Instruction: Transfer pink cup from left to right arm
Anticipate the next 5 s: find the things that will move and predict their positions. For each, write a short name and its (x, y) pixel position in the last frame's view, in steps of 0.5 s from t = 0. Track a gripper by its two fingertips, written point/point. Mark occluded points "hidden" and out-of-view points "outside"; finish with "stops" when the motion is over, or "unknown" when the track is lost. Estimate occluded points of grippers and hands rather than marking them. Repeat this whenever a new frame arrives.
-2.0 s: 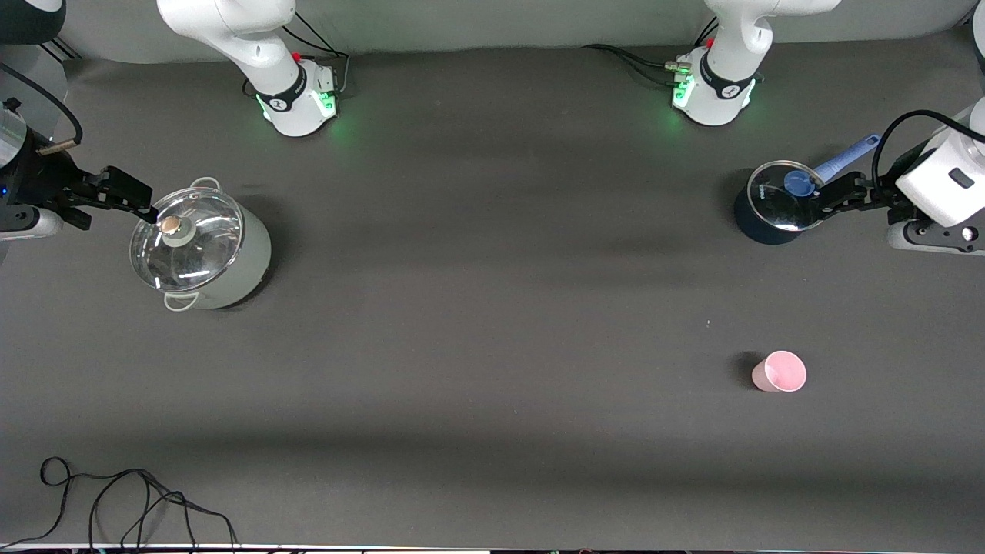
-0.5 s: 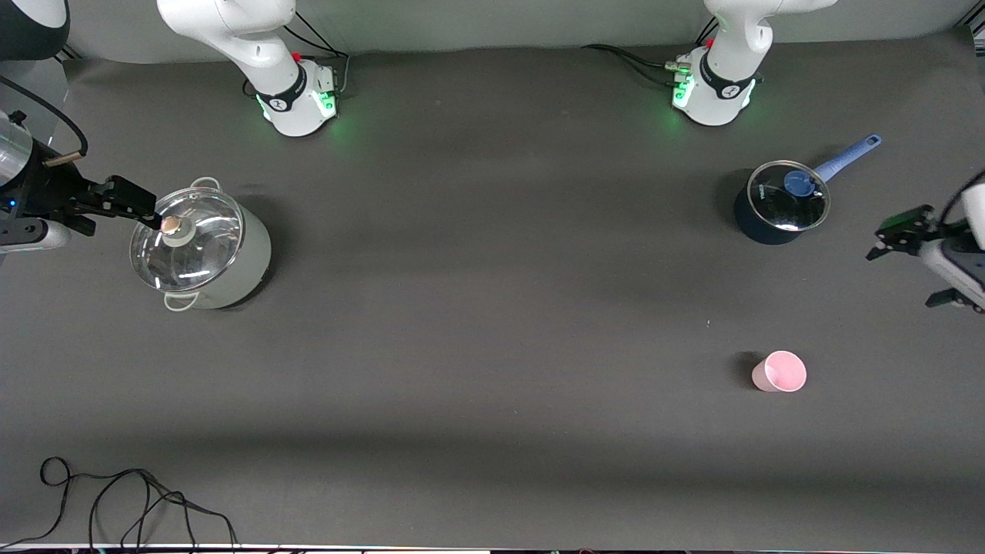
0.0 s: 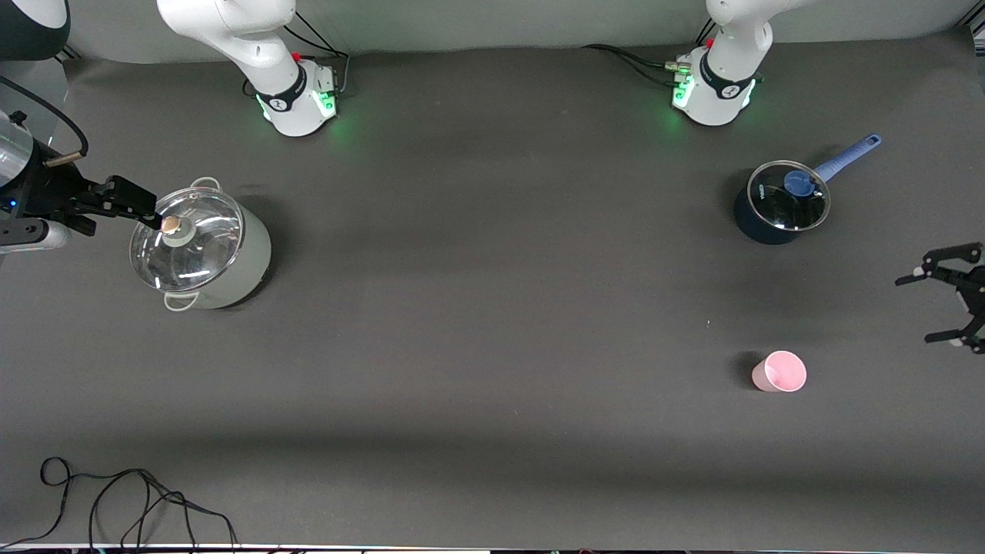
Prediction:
pink cup: (779, 371) (779, 371) (779, 371) (779, 371) (779, 371) (779, 371) (780, 376) (760, 384) (681, 346) (589, 296) (510, 251)
robot's left gripper: (897, 284)/(924, 337) (855, 313)/(872, 359) (810, 330)/(829, 372) (794, 340)/(817, 379) (777, 354)/(801, 393) (760, 362)/(785, 400) (758, 370)/(774, 397) (744, 376)/(761, 403) (670, 376)/(691, 404) (566, 310)/(586, 339) (496, 241)/(513, 274)
robot's right gripper: (97, 229)/(157, 224) (97, 229)/(158, 224) (97, 229)/(158, 224) (98, 227)/(158, 222) (98, 227)/(158, 222) (97, 227)/(158, 222) (97, 227)/(157, 222) (97, 227)/(157, 222) (97, 227)/(157, 221) (96, 225)/(155, 224) (165, 201)/(203, 224)

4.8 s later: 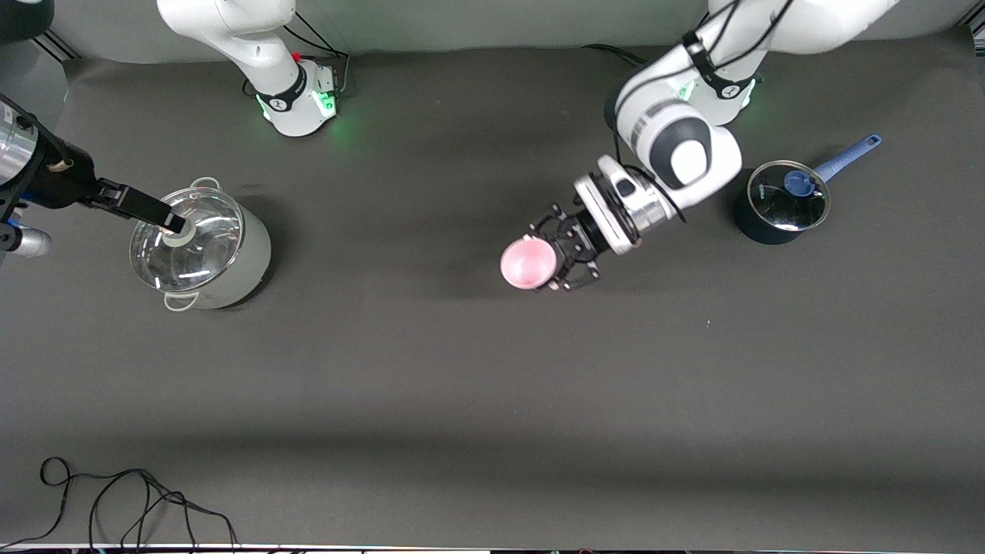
pink cup: (528, 263) (476, 227) (470, 224) (472, 227) (474, 230) (472, 235) (470, 239) (448, 246) (345, 245) (229, 245) (205, 260)
robot's left gripper: (515, 258)/(533, 289) (462, 221)/(479, 255) (460, 222)/(478, 256) (464, 226)/(482, 259) (464, 226)/(483, 260) (466, 228)/(484, 262) (467, 230)/(486, 265) (482, 232)/(512, 278) (544, 284)/(581, 323) (584, 304)/(626, 339) (588, 310)/(630, 345)
robot's right gripper: (136, 213)/(181, 226) (253, 174)/(283, 211) (373, 172)/(391, 225) (440, 176)/(463, 225) (456, 192)/(478, 234) (467, 214)/(470, 220) (467, 215)/(469, 218) (448, 230)/(449, 232) (325, 232)/(328, 233) (189, 231)/(192, 232) (177, 274)/(180, 274)

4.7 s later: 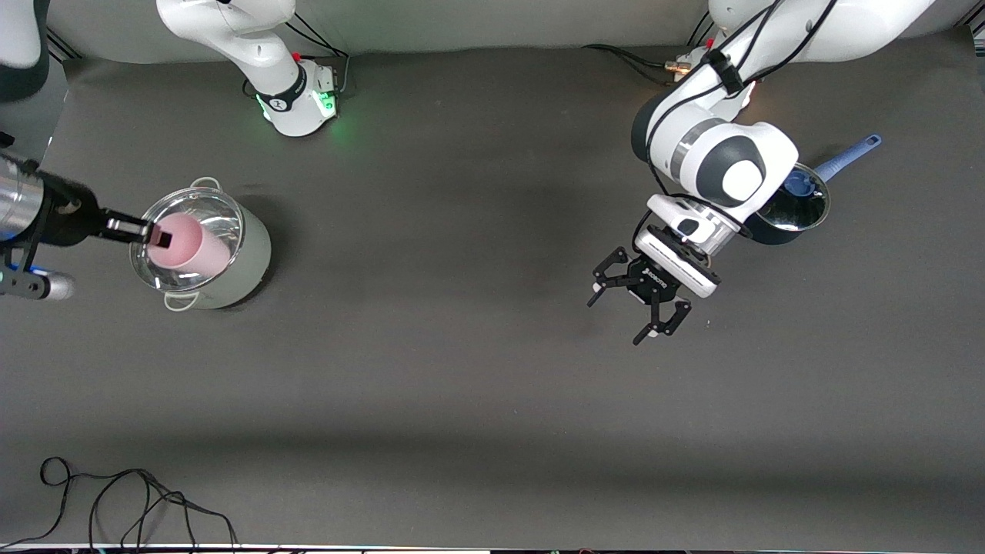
pink cup: (189, 246) (214, 269) (238, 291) (263, 313) (275, 317) (280, 326) stops
robot's left gripper: (591, 308)/(633, 343) (584, 316)/(625, 351) (581, 334)/(619, 361) (614, 351)/(634, 348) (626, 375)/(611, 357) (605, 367)/(591, 352) (624, 374)/(604, 362) (639, 355)/(636, 338) (705, 315)/(735, 307) (783, 285)/(835, 280) (824, 287)/(881, 281)
robot's right gripper: (166, 240)/(169, 240) (196, 285)/(198, 285) (233, 301)/(235, 301) (246, 310)/(248, 310) (258, 313)/(260, 313) (262, 317)/(268, 318) (233, 312)/(265, 314) (145, 252)/(193, 250) (73, 196)/(132, 194) (80, 205)/(139, 203) (82, 199)/(141, 197)

